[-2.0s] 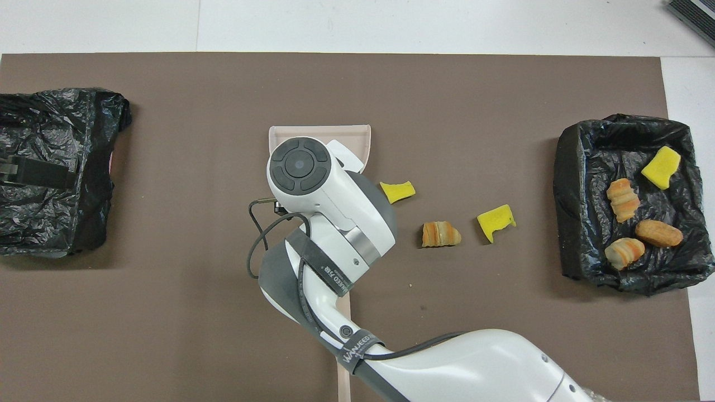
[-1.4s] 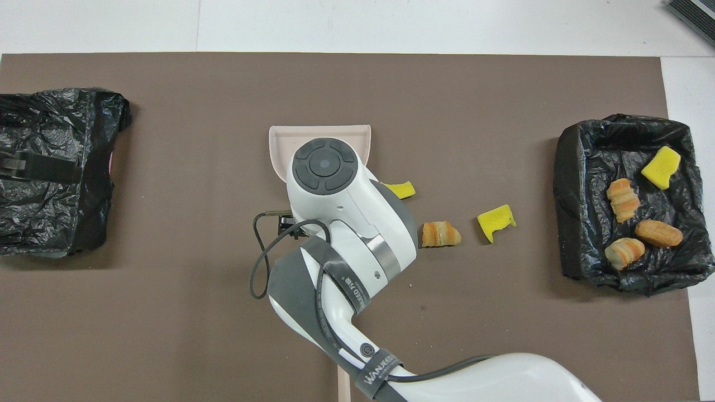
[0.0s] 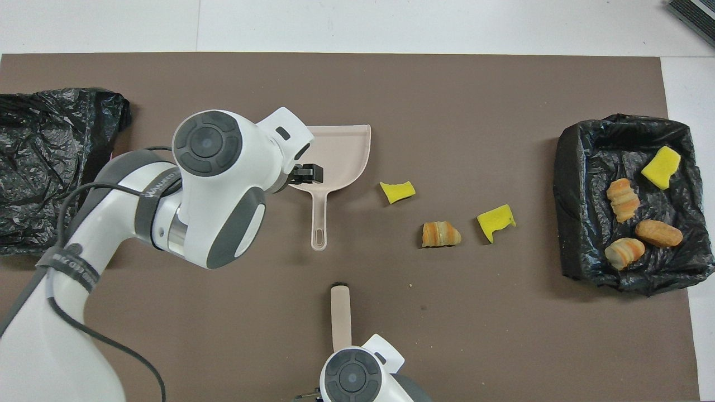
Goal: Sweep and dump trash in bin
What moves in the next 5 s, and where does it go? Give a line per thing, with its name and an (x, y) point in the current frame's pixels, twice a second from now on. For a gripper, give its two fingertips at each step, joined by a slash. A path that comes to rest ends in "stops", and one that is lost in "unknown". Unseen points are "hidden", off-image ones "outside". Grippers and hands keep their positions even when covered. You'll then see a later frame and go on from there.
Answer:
beige dustpan: (320, 172) (320, 172) (320, 172) (320, 172) (320, 172) (320, 172) (321, 172) (321, 177) (315, 196) (308, 212) (304, 223)
beige hand brush: (343, 354) (343, 354) (350, 353) (360, 345) (396, 321) (450, 295) (509, 277) (539, 268) (529, 270) (491, 273) (438, 271)
large yellow sponge piece: (496, 222) (496, 222) (496, 222) (496, 222) (496, 222) (496, 222) (496, 222) (496, 222) (489, 223) (460, 226) (415, 226)
striped bread roll piece: (440, 234) (440, 234) (440, 234) (440, 234) (440, 234) (440, 234) (440, 234) (440, 234) (440, 234) (428, 241) (402, 250)
robot's left gripper: (306, 175)/(262, 175) (323, 195)/(281, 193) (328, 201)/(286, 198) (331, 208)/(290, 203) (331, 208)/(290, 203) (340, 214)/(299, 208) (326, 213)/(311, 211) (308, 215)/(294, 209) (285, 230)/(274, 219) (265, 233)/(259, 220) (258, 238)/(255, 224)
robot's right gripper: (375, 394)/(339, 397) (370, 398)/(339, 400) (358, 398)/(346, 399) (367, 391)/(354, 391) (396, 367)/(383, 366) (448, 341)/(435, 339) (532, 319)/(517, 318) (557, 308)/(544, 309) (547, 307)/(534, 309) (506, 310)/(494, 311) (441, 308)/(429, 308)

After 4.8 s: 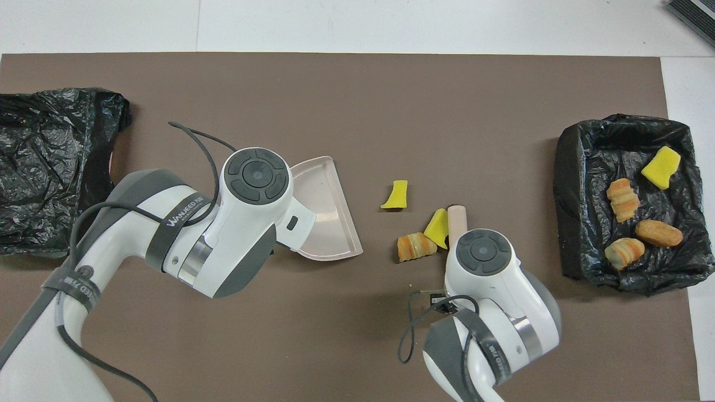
beige dustpan: (303, 219) (307, 228) (311, 236) (311, 239) (309, 236) (306, 233) (306, 233) (306, 233) (306, 233) (304, 230) (303, 224)
beige hand brush: (461, 274) (407, 268) (377, 262) (392, 256) (418, 255) (432, 264) (400, 270) (363, 268) (367, 261) (392, 235) (397, 212)
small yellow sponge piece: (395, 195) (385, 189) (372, 184) (365, 184) (366, 185) (366, 185) (366, 185) (363, 183) (362, 182) (362, 186) (360, 188)
large yellow sponge piece: (438, 228) (384, 223) (349, 221) (339, 220) (337, 217) (332, 212) (332, 212) (331, 213) (331, 213) (327, 205) (325, 198)
striped bread roll piece: (416, 247) (383, 254) (360, 266) (362, 271) (375, 269) (376, 266) (372, 265) (331, 265) (326, 264) (324, 257) (323, 249)
robot's left gripper: (257, 233)/(253, 218) (262, 247)/(259, 233) (261, 255)/(259, 240) (261, 255)/(260, 240) (261, 256)/(258, 241) (258, 256)/(254, 242) (258, 257)/(254, 243) (258, 257)/(254, 243) (258, 258)/(254, 244) (255, 254)/(250, 240) (257, 249)/(251, 236)
robot's right gripper: (472, 310)/(459, 310) (410, 308)/(398, 309) (364, 302)/(352, 301) (398, 301)/(385, 300) (437, 299)/(424, 301) (452, 304)/(440, 306) (417, 306)/(406, 309) (371, 309)/(359, 309) (375, 302)/(363, 303) (411, 276)/(398, 278) (418, 241)/(406, 244)

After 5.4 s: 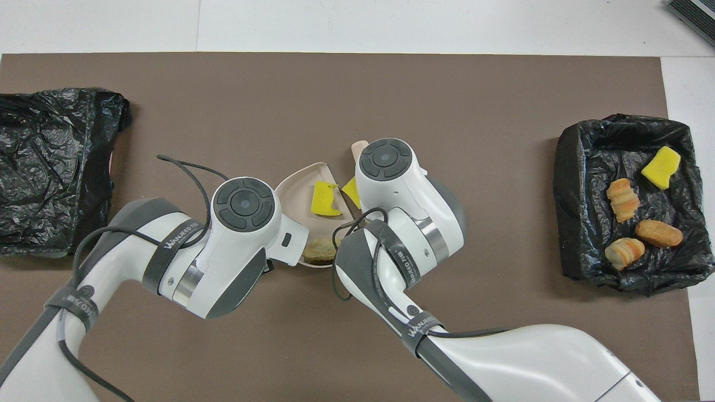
beige dustpan: (303, 224) (304, 225) (306, 224) (310, 217) (315, 221) (249, 195) (170, 173) (78, 158) (21, 154) (12, 159) (9, 155)
beige hand brush: (375, 210) (361, 228) (357, 241) (386, 243) (402, 254) (397, 263) (373, 281) (340, 301) stops
small yellow sponge piece: (353, 192) (339, 208) (333, 220) (353, 219) (354, 231) (286, 205) (205, 182) (110, 166) (37, 162) (10, 165) (5, 162)
large yellow sponge piece: (325, 199) (315, 209) (309, 215) (317, 210) (321, 215) (255, 190) (174, 170) (75, 157) (15, 150) hidden hidden
striped bread roll piece: (321, 250) (321, 249) (324, 248) (333, 245) (326, 253) (258, 230) (179, 211) (86, 200) (20, 198) (3, 203) (1, 199)
robot's left gripper: (257, 250)/(251, 237) (258, 252)/(252, 239) (258, 253)/(252, 239) (267, 242)/(261, 229) (265, 231)/(264, 217) (198, 203)/(199, 189) (105, 188)/(103, 172) outside outside outside outside
robot's right gripper: (396, 238)/(385, 241) (371, 257)/(361, 261) (375, 273)/(364, 277) (412, 276)/(400, 280) (428, 290)/(415, 294) (438, 294)/(425, 298) (379, 328)/(366, 329) (351, 340)/(338, 341) (357, 336)/(326, 339) (403, 299)/(354, 302) (458, 247)/(406, 250)

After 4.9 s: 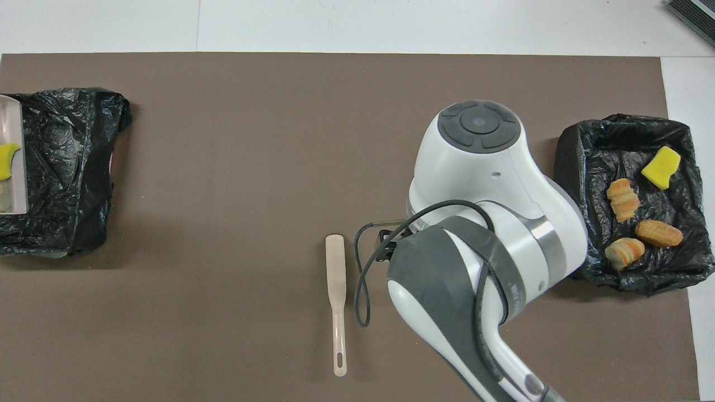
beige dustpan: (10, 155) (4, 152) hidden hidden (26, 131) (129, 124) (240, 119) (282, 125) (316, 132) (328, 137) (331, 141)
small yellow sponge piece: (6, 161) (5, 166) (8, 156) (7, 150) stops
striped bread roll piece: (1, 199) (0, 202) (41, 207) (51, 208) stops
robot's left gripper: outside outside outside outside outside (86, 155)/(74, 141) (220, 169)/(204, 164) (282, 168)/(267, 167) (323, 174)/(309, 174) (334, 176)/(320, 175) (349, 177)/(317, 176)
robot's right gripper: (444, 262)/(392, 264) (519, 197)/(465, 202) (598, 169)/(542, 179) (664, 164)/(602, 168) (669, 185)/(607, 186) (662, 193)/(601, 192) stops

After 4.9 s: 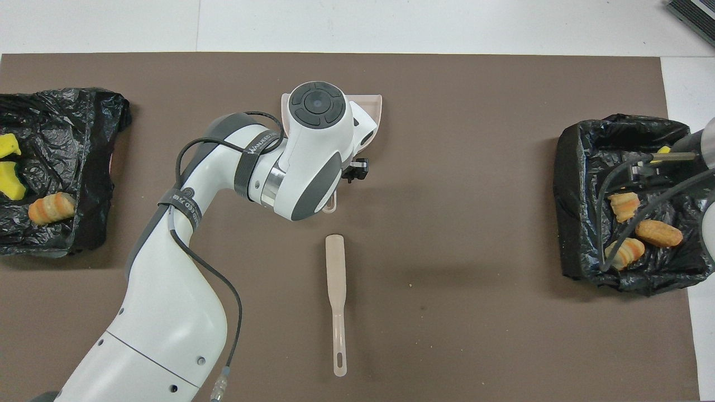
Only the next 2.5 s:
robot's left gripper: (347, 177)/(318, 176) (333, 171)/(290, 171) (223, 165)/(171, 160) (114, 182)/(51, 175) (63, 187)/outside (53, 184)/outside

